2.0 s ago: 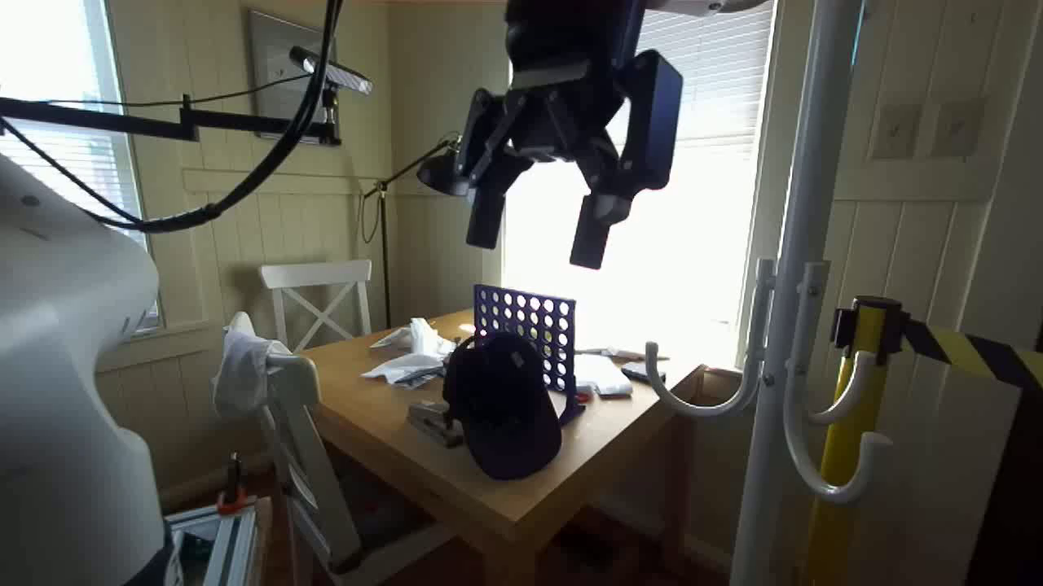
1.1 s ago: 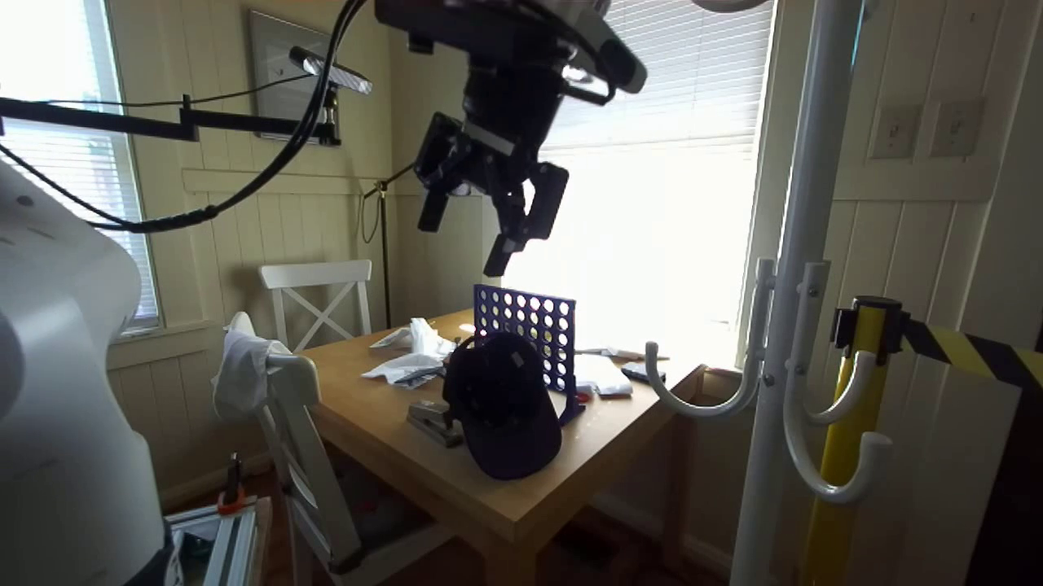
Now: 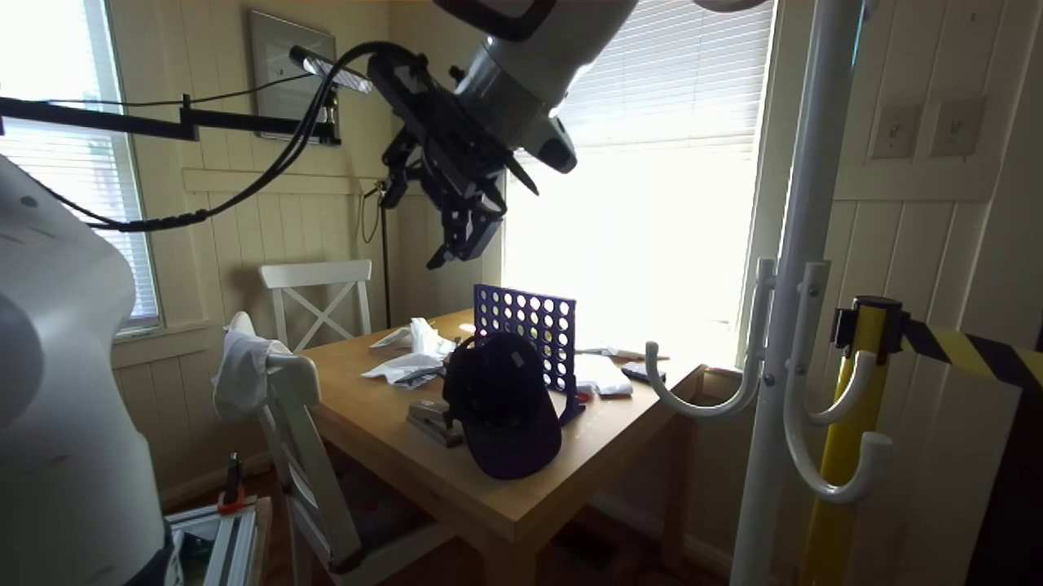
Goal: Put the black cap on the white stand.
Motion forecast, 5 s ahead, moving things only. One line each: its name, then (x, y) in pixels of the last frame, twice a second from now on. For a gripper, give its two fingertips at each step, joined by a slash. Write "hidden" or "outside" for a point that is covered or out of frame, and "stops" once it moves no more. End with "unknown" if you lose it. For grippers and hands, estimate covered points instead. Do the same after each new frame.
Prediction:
gripper: (433, 268)/(390, 213) (432, 286)/(398, 237) (468, 330)/(437, 290) (473, 330)/(443, 290) (486, 339)/(457, 302) (493, 343)/(466, 312) (497, 339)/(477, 317) (494, 341)/(480, 325) (490, 337)/(487, 333) (491, 341)/(487, 336) (488, 317)/(487, 316)

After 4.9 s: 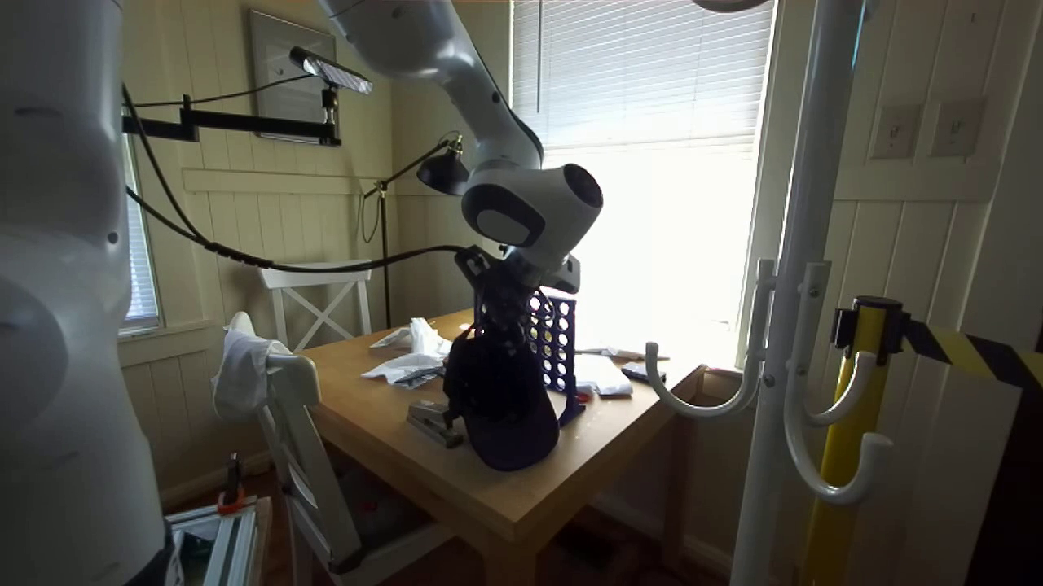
black baseball cap: (500, 397) (526, 353) (535, 332) (553, 348) (579, 380) (611, 403) (644, 425) (660, 450) (667, 461) (668, 472) (670, 484)
gripper: (487, 323)/(486, 322) (512, 267)/(512, 266) (523, 237)/(522, 236) (542, 247)/(541, 246) (567, 279)/(565, 277) (603, 296)/(602, 295) (632, 319)/(630, 317) (648, 340)/(647, 338) (662, 351)/(661, 349) (660, 375)/(652, 357) (674, 331)/(642, 283)

